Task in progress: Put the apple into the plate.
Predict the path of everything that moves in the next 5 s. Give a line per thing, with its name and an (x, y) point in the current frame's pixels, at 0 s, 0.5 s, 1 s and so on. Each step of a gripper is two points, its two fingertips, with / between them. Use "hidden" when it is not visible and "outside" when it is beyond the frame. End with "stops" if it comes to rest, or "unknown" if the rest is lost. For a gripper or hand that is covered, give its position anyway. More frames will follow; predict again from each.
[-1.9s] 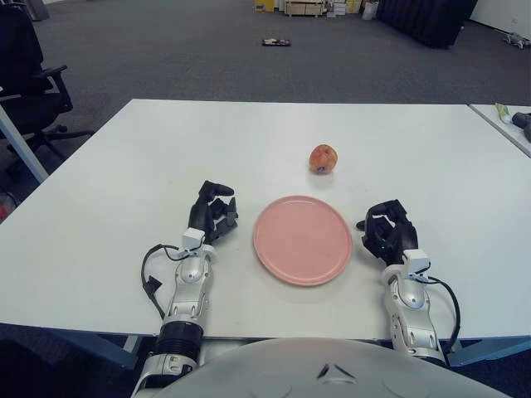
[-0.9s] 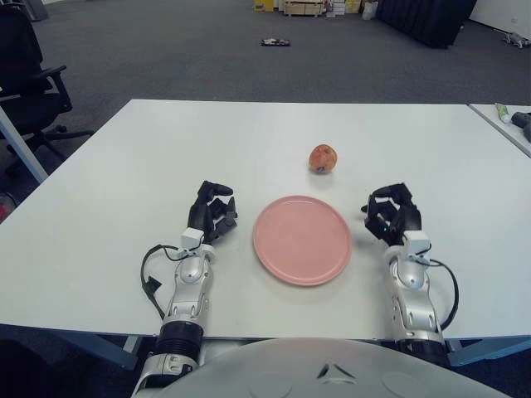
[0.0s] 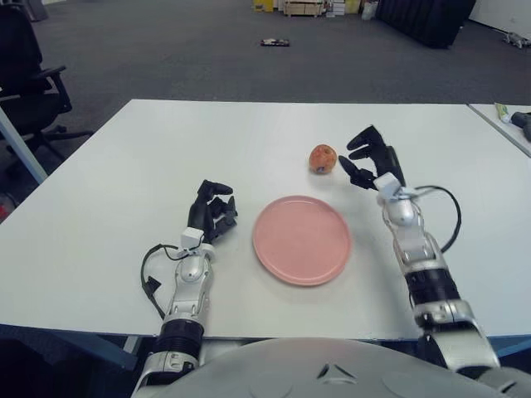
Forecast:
red apple: (323, 159) (323, 159) (323, 159) (322, 159) (321, 158) (319, 159) (315, 159) (311, 161) (308, 165) stops
right gripper: (339, 157)/(348, 148) (328, 158)/(338, 132) (321, 167)/(336, 132) (316, 176)/(333, 139) (312, 184)/(329, 144) (311, 185)/(326, 144) (312, 187)/(321, 145) (314, 188)/(317, 146) (321, 186)/(319, 151) (327, 188)/(322, 158) (326, 190)/(322, 160)

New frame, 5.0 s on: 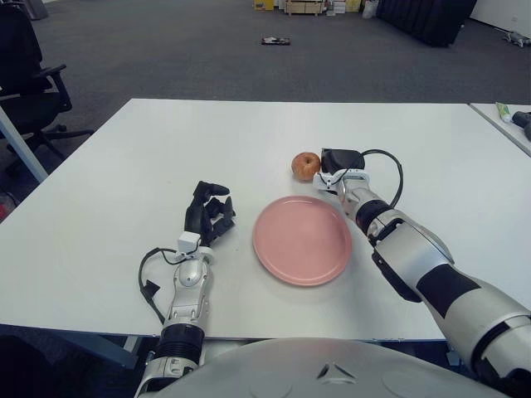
left gripper: (229, 197)/(229, 192) (229, 197)/(229, 192) (229, 197)/(229, 192) (228, 197)/(228, 191) (228, 197)/(227, 191) (227, 197)/(227, 191) (225, 198)/(224, 192) (223, 200)/(222, 194) (221, 201)/(220, 195) stops
right gripper: (326, 190)/(322, 160) (314, 189)/(319, 158) (306, 187)/(312, 144) (300, 186)/(304, 140) (294, 185)/(295, 136) (288, 185)/(287, 132) (287, 190)/(286, 140) (286, 196)/(285, 148) (287, 186)/(295, 144) (288, 178)/(301, 144) (289, 175)/(301, 151)

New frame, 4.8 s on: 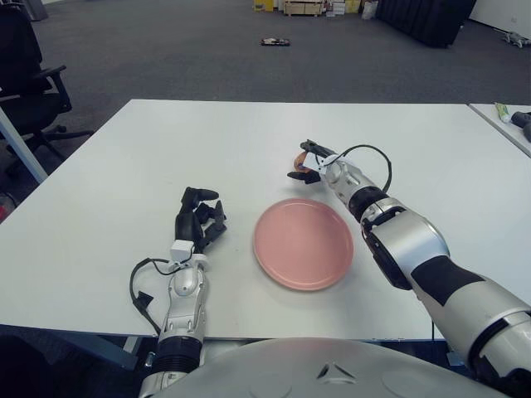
red apple: (308, 163) (311, 165) (312, 167) (313, 168) (315, 168) (317, 167) (319, 166) (321, 163) (312, 156) (300, 148) (301, 178)
right gripper: (288, 175)/(301, 146) (290, 176)/(301, 158) (293, 177)/(300, 164) (295, 180)/(300, 165) (298, 183)/(300, 166) (303, 187)/(301, 166) (307, 188)/(303, 167) (308, 185)/(305, 163) (301, 177)/(296, 154) (292, 169)/(284, 143) (296, 200)/(284, 176)

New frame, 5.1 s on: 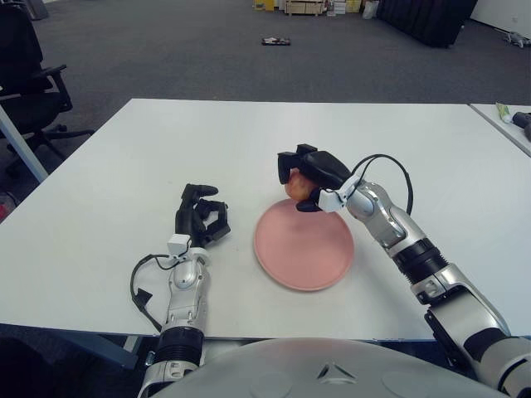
red apple: (301, 184) (305, 210) (304, 213) (302, 216) (297, 220) (291, 221) (286, 222) (284, 226) (284, 230) stops
pink plate: (304, 244) (304, 244) (303, 245) (300, 246) (291, 250) (290, 252) stops
right gripper: (297, 206)/(284, 182) (298, 228)/(285, 205) (296, 231)/(285, 207) (294, 237)/(283, 207) (293, 252)/(278, 198) (305, 246)/(295, 186) (316, 240)/(312, 175) (338, 228)/(344, 158) (376, 209)/(384, 156) (396, 201)/(389, 179) (388, 205)/(379, 193)

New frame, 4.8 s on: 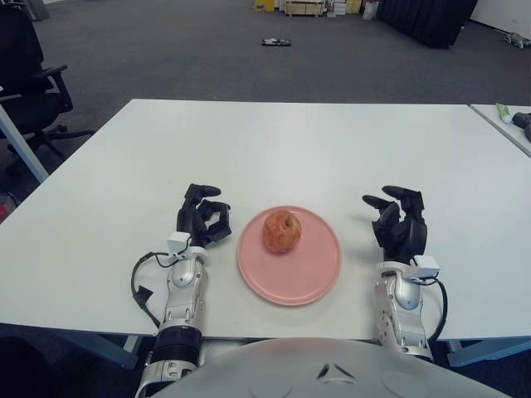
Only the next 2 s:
right gripper: (393, 204)/(383, 189) (380, 207)/(373, 198) (370, 209)/(365, 205) stops

